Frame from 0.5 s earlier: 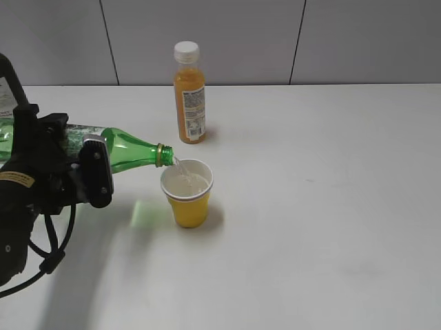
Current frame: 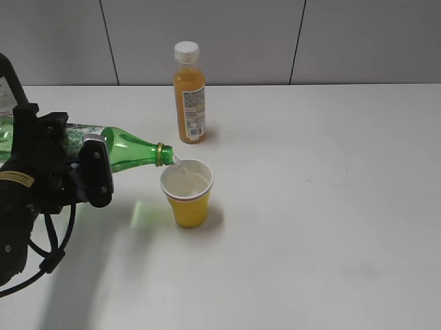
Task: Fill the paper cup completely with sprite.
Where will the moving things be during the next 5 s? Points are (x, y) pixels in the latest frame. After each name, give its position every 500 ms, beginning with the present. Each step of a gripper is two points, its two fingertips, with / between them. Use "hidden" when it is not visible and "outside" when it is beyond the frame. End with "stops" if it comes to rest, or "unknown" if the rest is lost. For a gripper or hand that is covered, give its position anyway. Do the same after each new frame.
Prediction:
green Sprite bottle: (72, 145) (69, 136) (67, 127) (65, 117) (70, 103) (76, 89) (81, 88) (84, 96) (86, 101) stops
robot's left gripper: (62, 117)/(68, 147) (62, 117)/(69, 147) (67, 116)/(86, 144) (59, 126)/(93, 134) (47, 107)/(80, 106) (73, 89)/(102, 91) (75, 95)/(103, 97) (82, 100)/(109, 104) (84, 106)/(120, 112) (65, 114)/(105, 122) (37, 100)/(80, 108)

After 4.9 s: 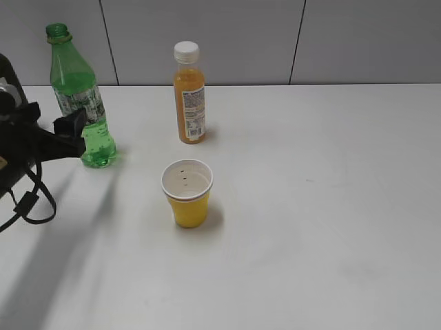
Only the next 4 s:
robot's left gripper: (41, 107)/(83, 115) (34, 102)/(75, 113) outside/(24, 75) outside outside outside stops

